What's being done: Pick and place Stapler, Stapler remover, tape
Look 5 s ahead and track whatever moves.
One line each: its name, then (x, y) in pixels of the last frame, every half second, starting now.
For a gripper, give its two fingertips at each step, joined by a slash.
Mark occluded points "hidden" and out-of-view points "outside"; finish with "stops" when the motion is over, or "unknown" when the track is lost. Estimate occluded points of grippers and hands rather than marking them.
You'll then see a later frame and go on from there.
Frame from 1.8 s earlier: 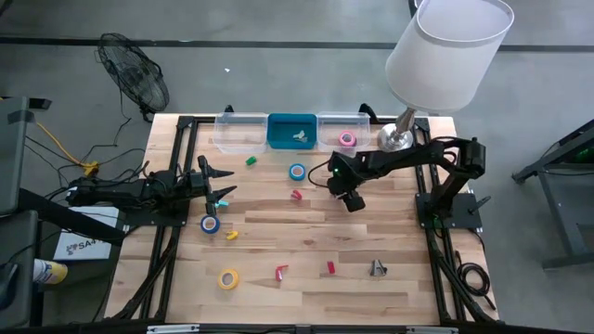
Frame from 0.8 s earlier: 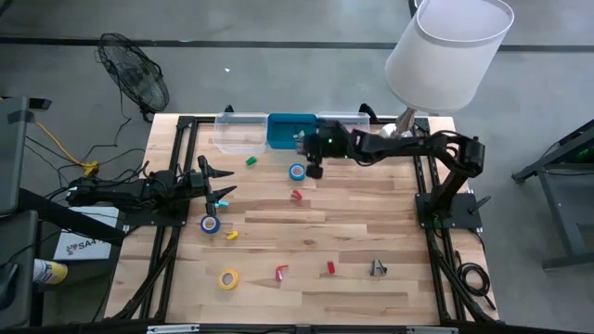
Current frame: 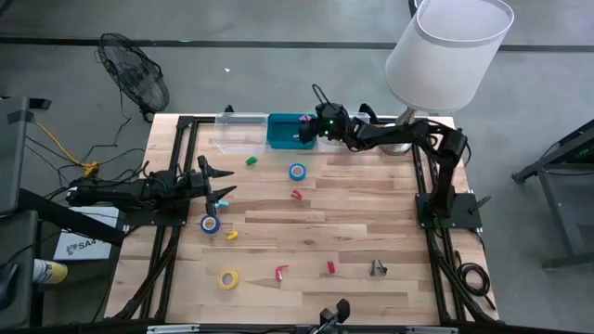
dark red staple remover: (305, 120) hidden hidden hidden hidden (307, 135) hidden hidden hidden hidden hidden
light blue tape roll: (297, 172) (297, 172) (297, 172) (297, 172) (297, 172) (297, 172) (297, 172) (297, 172) (298, 172) (308, 165) (320, 153)
robot's right gripper: (301, 121)/(305, 119) (299, 121)/(303, 120) (300, 123)/(304, 122) (298, 129)/(303, 127) (300, 133)/(310, 129) (306, 148)/(316, 143) (298, 160)/(310, 156) (301, 172)/(313, 170) (301, 173)/(312, 171) (312, 175)/(315, 174) (327, 151)/(328, 150)

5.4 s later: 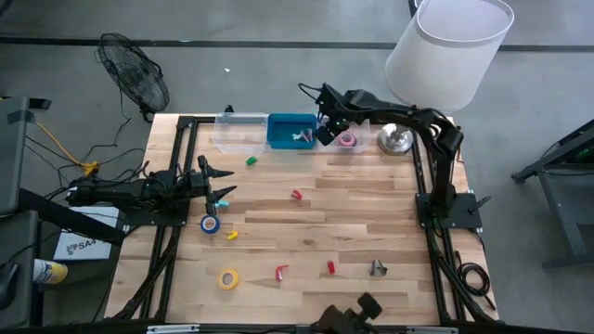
light blue tape roll: (325, 122) (327, 123) (328, 127) (329, 130) (329, 134) stops
robot's right gripper: (333, 129)/(334, 128) (329, 124)/(330, 122) (332, 125)/(333, 123) (332, 129)/(332, 128) (332, 132)/(334, 128) (337, 137)/(342, 129) (350, 146)/(357, 140) (343, 178)/(350, 171) (361, 217)/(369, 209) (376, 238)/(389, 232) (373, 262)/(390, 258)

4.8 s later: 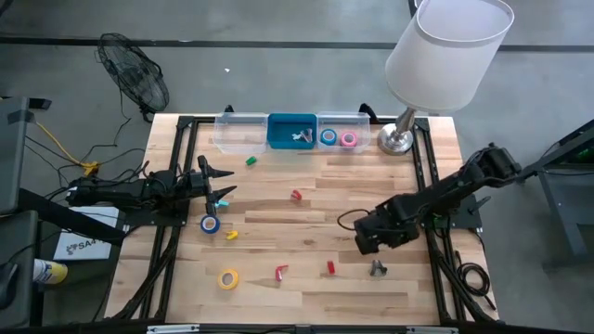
robot's right gripper: (375, 254)/(392, 249) (373, 267)/(390, 265) (369, 267)/(386, 265) (366, 274)/(382, 272) (372, 279)/(388, 277) (373, 278)/(387, 276) (375, 277)/(381, 275) (349, 248)/(353, 247) (321, 179)/(324, 176) (297, 139)/(300, 136) (278, 133)/(282, 131)

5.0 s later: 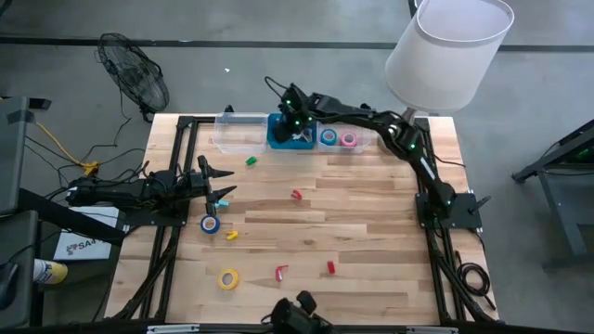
robot's right gripper: (278, 133)/(282, 131) (282, 134)/(288, 131) (283, 132)/(292, 128) (290, 138)/(299, 132) (306, 156)/(313, 147) (303, 191)/(308, 180) (324, 216)/(331, 206) (331, 249)/(340, 240) (330, 264)/(341, 257) (332, 269)/(340, 259) (340, 280)/(346, 267)

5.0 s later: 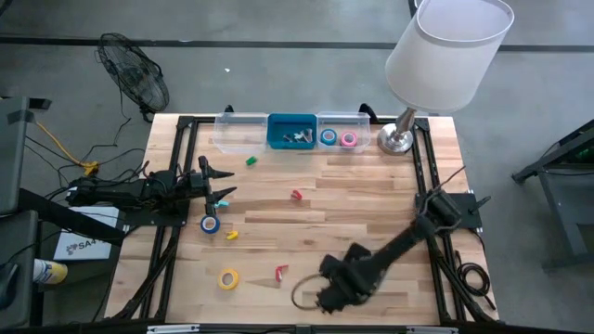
small red stapler: hidden (335, 270) (335, 270) hidden hidden hidden hidden hidden (288, 209) (281, 197) (270, 177)
robot's left gripper: (235, 175)/(237, 188) (235, 179)/(237, 192) (236, 179)/(237, 192) (236, 179)/(237, 192) (236, 179)/(237, 192) (236, 179)/(237, 192) (236, 179)/(237, 192) (235, 180)/(236, 193) (230, 174)/(231, 188) (237, 169)/(237, 183) (257, 165)/(257, 180)
robot's right gripper: (340, 280)/(346, 267) (346, 297)/(351, 285) (341, 288)/(347, 276) (339, 272)/(345, 260) (337, 270)/(342, 258) (337, 268)/(340, 260) (337, 269)/(339, 262) (337, 263)/(338, 260) (301, 230)/(302, 227) (276, 193)/(277, 189) (267, 177)/(268, 173)

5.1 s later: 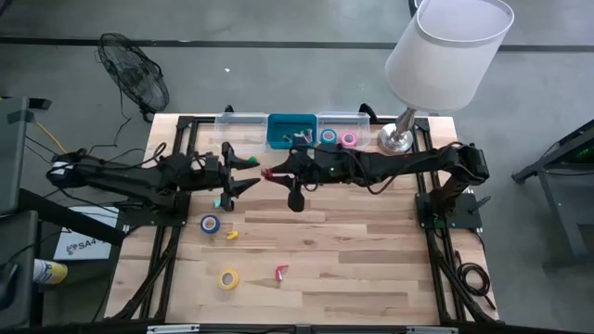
small red stapler: (267, 173) (266, 173) (266, 173) (267, 171) (263, 162) (247, 142) hidden hidden hidden (239, 143) (239, 143)
robot's left gripper: (260, 165)/(260, 179) (269, 163)/(270, 178) (270, 168)/(270, 176) (270, 171)/(270, 176) (269, 159)/(270, 164) (244, 134)/(247, 137) (239, 129)/(242, 131) (236, 132)/(240, 135) (241, 123)/(246, 127) (239, 117)/(243, 122) (235, 127)/(237, 133)
robot's right gripper: (266, 177)/(267, 173) (266, 176)/(266, 172) (266, 176)/(266, 172) (266, 176)/(266, 171) (276, 168)/(279, 155) (295, 158)/(301, 148) (297, 156)/(304, 146) (298, 154)/(305, 144) (299, 155)/(306, 145) (299, 178)/(304, 168) (298, 197)/(302, 186)

